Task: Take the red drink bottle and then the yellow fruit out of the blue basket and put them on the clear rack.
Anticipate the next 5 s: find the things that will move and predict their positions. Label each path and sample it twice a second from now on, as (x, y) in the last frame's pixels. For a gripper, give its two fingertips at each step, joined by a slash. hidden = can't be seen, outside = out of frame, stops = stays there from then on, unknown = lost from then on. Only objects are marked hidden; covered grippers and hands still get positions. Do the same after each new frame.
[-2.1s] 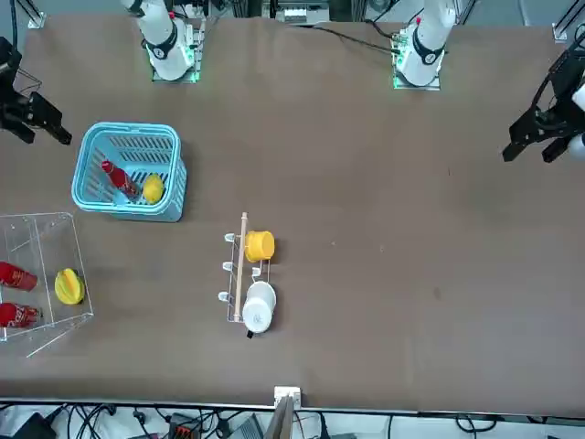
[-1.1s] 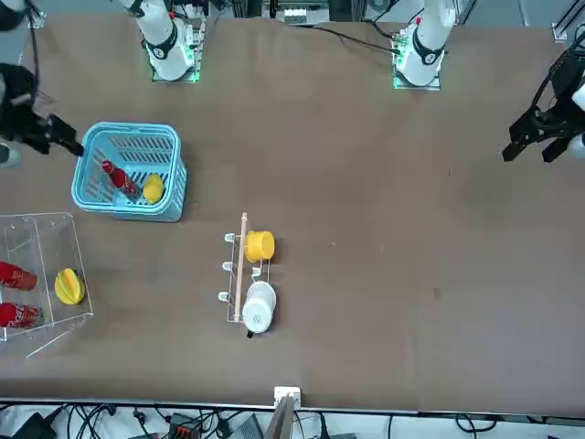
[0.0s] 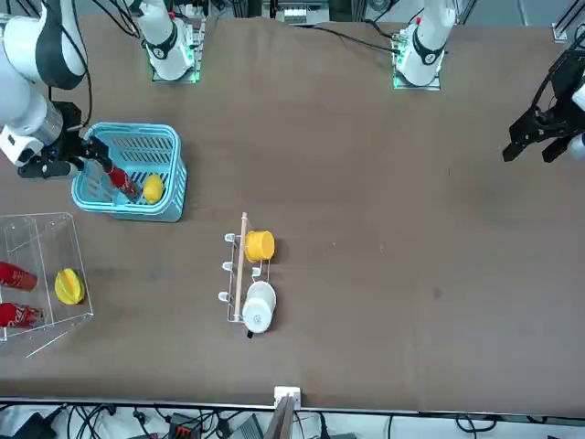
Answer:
red drink bottle: (120, 179) (120, 179) (120, 179) (120, 179) (120, 179) (120, 179) (95, 167) (58, 160) (35, 183) (17, 212) (9, 220)
left gripper: (110, 166)/(81, 167) (114, 168)/(87, 169) (118, 169)/(94, 171) (122, 170)/(99, 172) (119, 169)/(104, 172) (116, 169)/(106, 173) (88, 153)/(76, 158) (47, 140)/(32, 146) (25, 164)/(9, 172) outside outside

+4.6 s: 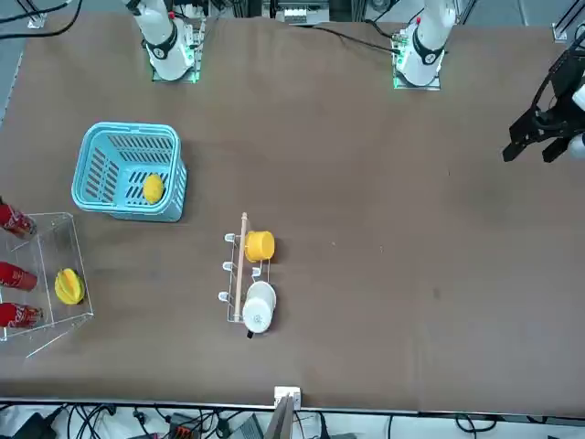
red drink bottle: (13, 219) (7, 220) (2, 227) (2, 230) (5, 232) (8, 240) stops
left gripper: outside outside outside outside outside outside outside outside (89, 177)/(55, 180) (104, 176)/(73, 178) (135, 173)/(109, 175)

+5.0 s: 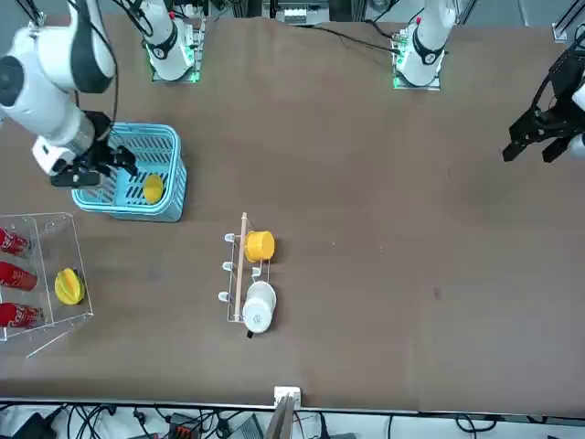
yellow lemon: (153, 188) (153, 188) (153, 188) (153, 188) (153, 188) (153, 188) (153, 189) (153, 189) (151, 189) (148, 188) (130, 175)
left gripper: (135, 173)/(109, 175) (154, 181)/(131, 181) (159, 183)/(136, 184) (161, 184)/(140, 185) (162, 185)/(141, 187) (163, 186)/(143, 188) (163, 187)/(144, 189) (163, 188)/(144, 190) (161, 188)/(143, 190) (159, 187)/(140, 189) (141, 172)/(121, 175)

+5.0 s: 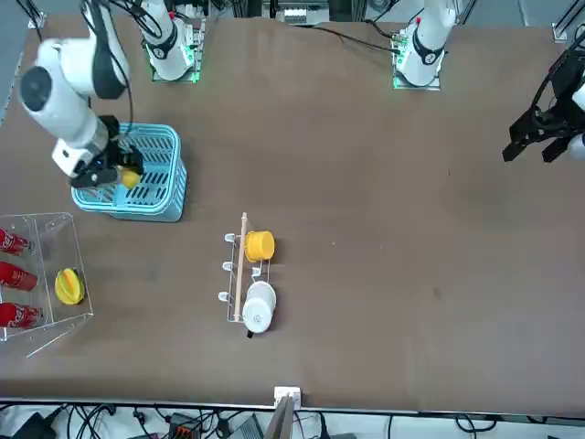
yellow lemon: (130, 175) (85, 164) (58, 202) (61, 224) (62, 234) stops
left gripper: (141, 172)/(121, 175) (100, 161)/(74, 165) (73, 197)/(47, 202) (75, 219)/(50, 225) (75, 228)/(52, 235) (74, 230)/(52, 239) (74, 231)/(51, 239) (74, 231)/(51, 239) (74, 231)/(47, 240) (68, 230)/(38, 240) (60, 226)/(26, 237)

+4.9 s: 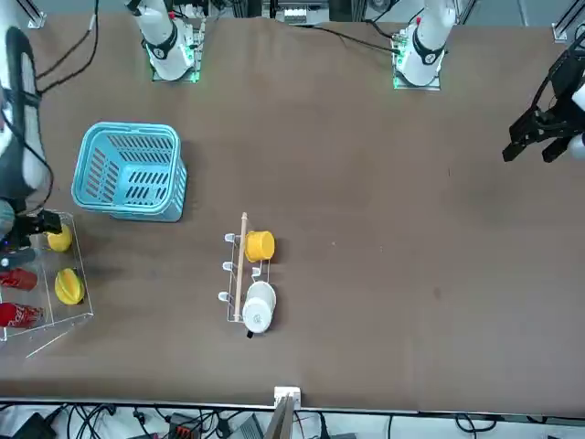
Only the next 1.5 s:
left gripper: (59, 230)/(27, 242) (61, 213)/(25, 222) (64, 190)/(25, 196) (67, 177)/(27, 180)

